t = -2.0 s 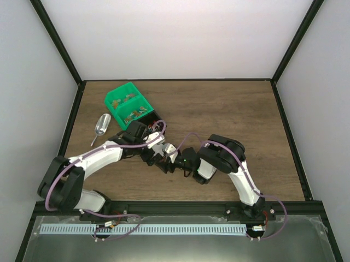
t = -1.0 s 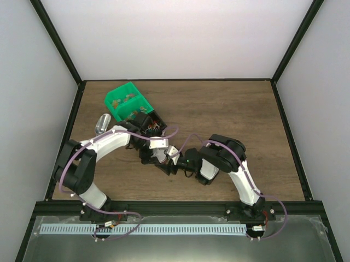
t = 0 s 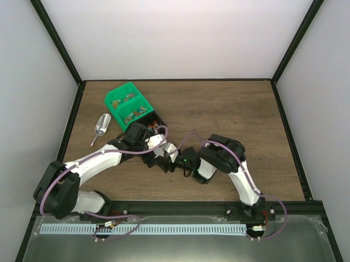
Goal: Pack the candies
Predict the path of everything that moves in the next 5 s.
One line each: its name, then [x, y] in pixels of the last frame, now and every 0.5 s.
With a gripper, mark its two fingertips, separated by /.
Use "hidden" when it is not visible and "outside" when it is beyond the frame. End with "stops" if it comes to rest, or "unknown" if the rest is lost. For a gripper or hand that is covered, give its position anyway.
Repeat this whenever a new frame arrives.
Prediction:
robot's left gripper: [155, 142]/[164, 159] [154, 140]/[163, 157] [153, 140]/[163, 157] [155, 142]/[163, 157] [158, 145]/[161, 163] [157, 143]/[156, 163] [151, 141]/[158, 159] [155, 144]/[162, 160] [157, 145]/[161, 161] [160, 145]/[159, 162] [156, 141]/[158, 161]

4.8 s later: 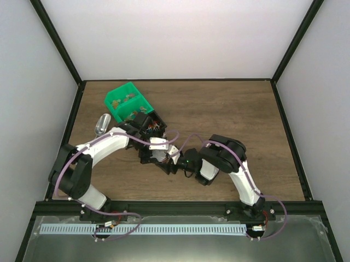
silver jar lid: [159, 153] [160, 150] [160, 148] [160, 148] [159, 149] [159, 149] [163, 144] [161, 147] [159, 149] stops
clear candy jar: [160, 156] [160, 154] [161, 152] [161, 152] [160, 153] [160, 153] [164, 148] [162, 151] [160, 153] stops
robot's left gripper: [159, 143]/[158, 163] [152, 142]/[159, 160] [153, 141]/[163, 158] [155, 142]/[164, 157] [156, 143]/[159, 160] [156, 143]/[156, 162] [150, 139]/[155, 158] [150, 135]/[159, 152] [146, 140]/[155, 157] [151, 143]/[159, 160] [155, 145]/[163, 161]
robot's right gripper: [156, 164]/[163, 151] [155, 161]/[162, 149] [155, 160]/[163, 148] [155, 160]/[163, 148] [155, 161]/[163, 149] [156, 162]/[163, 149] [161, 153]/[170, 142] [158, 158]/[166, 146] [155, 164]/[164, 148] [155, 164]/[162, 150] [155, 164]/[162, 150]

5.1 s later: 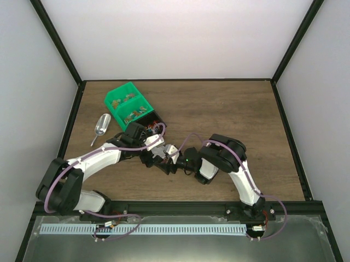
silver jar lid: [159, 151] [159, 151] [159, 156] [161, 153] [164, 147] [165, 145] [163, 147] stops
clear candy jar: [160, 154] [160, 155] [160, 159] [162, 157] [165, 151] [166, 149] [164, 151] stops
robot's left gripper: [155, 145]/[163, 160] [156, 145]/[163, 160] [158, 148]/[160, 165] [155, 144]/[155, 163] [146, 133]/[153, 152] [144, 129]/[152, 147] [141, 127]/[152, 145] [136, 126]/[148, 143] [134, 114]/[149, 127] [110, 97]/[127, 100] [95, 121]/[113, 120]
robot's right gripper: [155, 164]/[162, 150] [155, 164]/[162, 151] [157, 167]/[163, 153] [158, 167]/[164, 154] [162, 154]/[173, 141] [163, 156]/[175, 144] [162, 165]/[172, 152] [167, 180]/[173, 165] [168, 159]/[171, 142] [200, 106]/[209, 98] [229, 112]/[237, 113]

